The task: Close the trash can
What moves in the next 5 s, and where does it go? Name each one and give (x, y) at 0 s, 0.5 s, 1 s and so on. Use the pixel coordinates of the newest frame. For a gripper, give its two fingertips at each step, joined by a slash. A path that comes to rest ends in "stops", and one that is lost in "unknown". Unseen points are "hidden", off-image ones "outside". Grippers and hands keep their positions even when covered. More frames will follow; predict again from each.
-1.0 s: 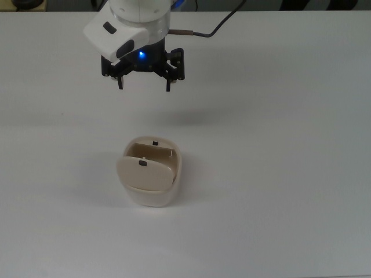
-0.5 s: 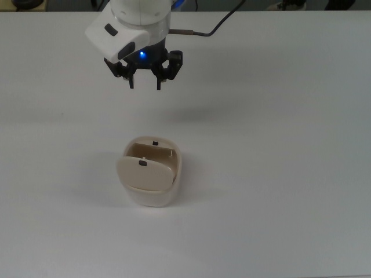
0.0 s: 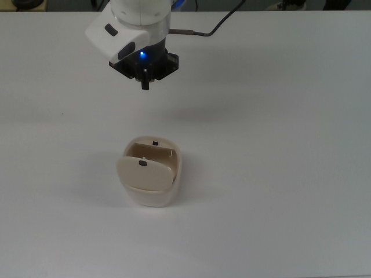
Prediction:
beige trash can lid: (146, 174) (146, 174) (146, 174) (146, 174) (147, 170) (149, 165) stops
gripper: (145, 87)/(148, 87) (145, 95)/(145, 95) (143, 139)/(143, 139) (138, 169)/(139, 170) (143, 172)/(144, 172) (150, 150)/(150, 150) (151, 146)/(151, 146) (151, 146)/(152, 146) (146, 146)/(146, 146) (140, 117)/(150, 118) (125, 101)/(158, 102)

